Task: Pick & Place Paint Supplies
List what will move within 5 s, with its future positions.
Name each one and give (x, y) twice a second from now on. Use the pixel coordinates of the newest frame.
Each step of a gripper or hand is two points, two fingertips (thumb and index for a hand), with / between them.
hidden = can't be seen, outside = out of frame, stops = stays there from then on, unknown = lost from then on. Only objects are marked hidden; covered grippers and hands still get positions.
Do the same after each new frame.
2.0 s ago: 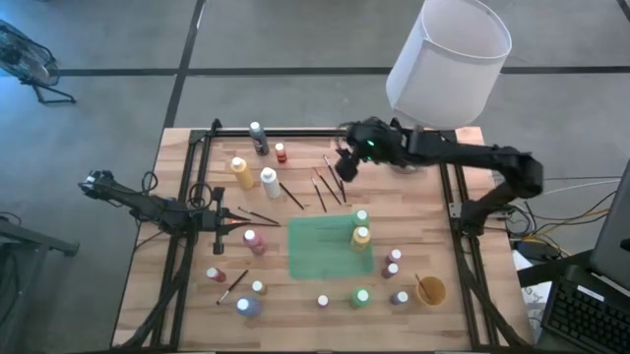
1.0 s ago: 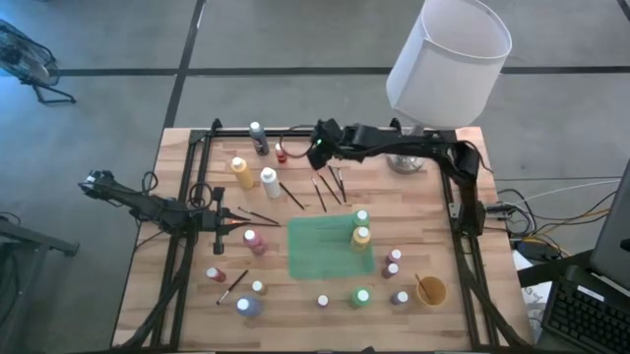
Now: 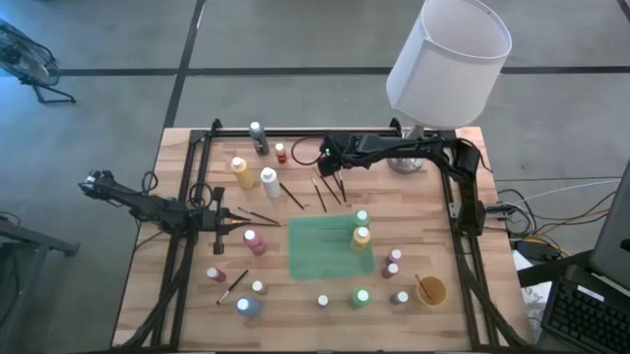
black paintbrush: (342, 186) (342, 186) (342, 186) (342, 186) (342, 186) (342, 186) (342, 186) (346, 185) (350, 180) (356, 187) (367, 222)
robot's right gripper: (334, 161)/(344, 157) (333, 164)/(342, 161) (333, 166)/(343, 162) (335, 168)/(344, 165) (333, 171)/(341, 168) (335, 171)/(341, 168) (338, 172)/(341, 171) (339, 173)/(340, 173) (341, 170)/(342, 170) (329, 152)/(329, 151) (335, 182)/(335, 182)

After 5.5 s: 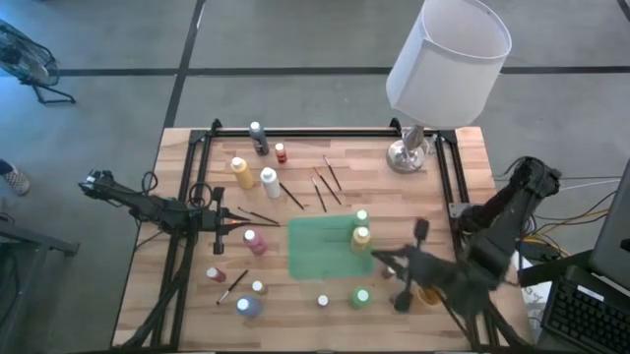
black paintbrush: (378, 258) (420, 286) (425, 291) (424, 292) (422, 292) (421, 290) (420, 287) (418, 285) (416, 286) (419, 289) (420, 289)
robot's right gripper: (373, 254)/(373, 253) (419, 285)/(419, 285) (427, 292)/(427, 292) (424, 293)/(424, 293) (421, 294)/(421, 294) (418, 291)/(418, 291) (415, 286)/(415, 285) (413, 282)/(413, 282) (410, 284)/(410, 284) (414, 290)/(414, 290) (414, 294)/(414, 289)

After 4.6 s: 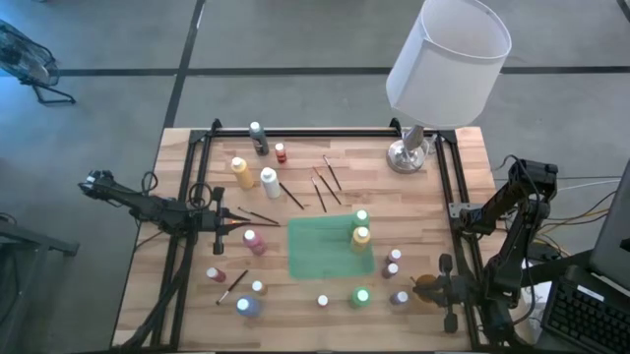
robot's left gripper: (251, 222)/(251, 224) (251, 222)/(251, 224) (251, 222)/(251, 224) (252, 222)/(251, 225) (252, 222)/(251, 225) (252, 223)/(251, 225) (252, 223)/(251, 225) (252, 223)/(251, 225) (252, 222)/(251, 224) (248, 215)/(248, 217) (243, 204)/(243, 217)
robot's right gripper: (414, 291)/(414, 291) (414, 295)/(414, 287) (421, 286)/(421, 269) (410, 247)/(412, 234) (394, 227)/(395, 220) (410, 207)/(410, 207) (413, 222)/(413, 222) (420, 212)/(420, 211) stops

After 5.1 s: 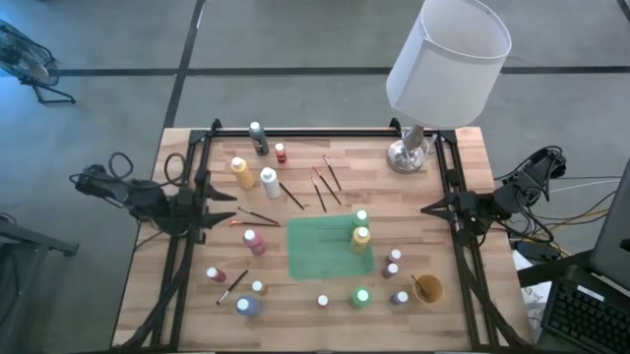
large pink paint bottle: (254, 242) (254, 242) (254, 242) (254, 242) (254, 242) (258, 237) (279, 236) (312, 242) (339, 243) (348, 248) (354, 253)
robot's left gripper: (243, 203)/(243, 217) (250, 225)/(247, 239) (251, 227)/(249, 241) (253, 229)/(252, 243) (256, 232)/(255, 242) (258, 229)/(257, 238) (272, 225)/(270, 236) (316, 235)/(314, 245) (344, 236)/(342, 246) (353, 238)/(351, 247) (360, 243)/(358, 252)

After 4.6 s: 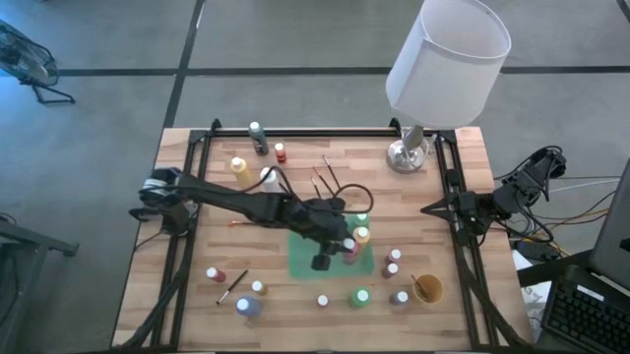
large pink paint bottle: (350, 251) (355, 254) (357, 254) (359, 254) stops
robot's left gripper: (355, 240)/(353, 249) (360, 242)/(359, 251) (362, 244)/(360, 252) (364, 244)/(362, 253) (366, 246)/(363, 256) (366, 245)/(363, 256) (350, 229)/(347, 241) (312, 194)/(311, 207) (308, 153)/(311, 164) (319, 128)/(324, 136) (322, 134)/(320, 143)

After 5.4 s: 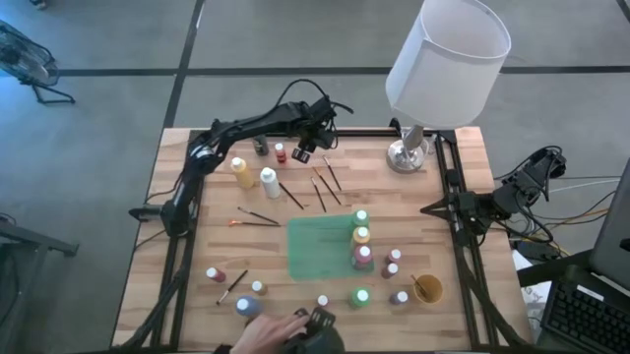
hand on the left: (291, 342)/(309, 319) (300, 339)/(322, 318) (302, 344)/(325, 325) (302, 346)/(326, 324) (302, 346)/(326, 326) (303, 345)/(327, 326) (303, 342)/(328, 323) (302, 339)/(330, 319) (303, 340)/(330, 321) stops
robot's left gripper: (317, 134)/(313, 142) (322, 141)/(319, 145) (323, 150)/(320, 153) (324, 149)/(320, 155) (325, 151)/(320, 157) (323, 154)/(319, 159) (324, 154)/(320, 158) (324, 149)/(321, 153) (325, 152)/(321, 156) stops

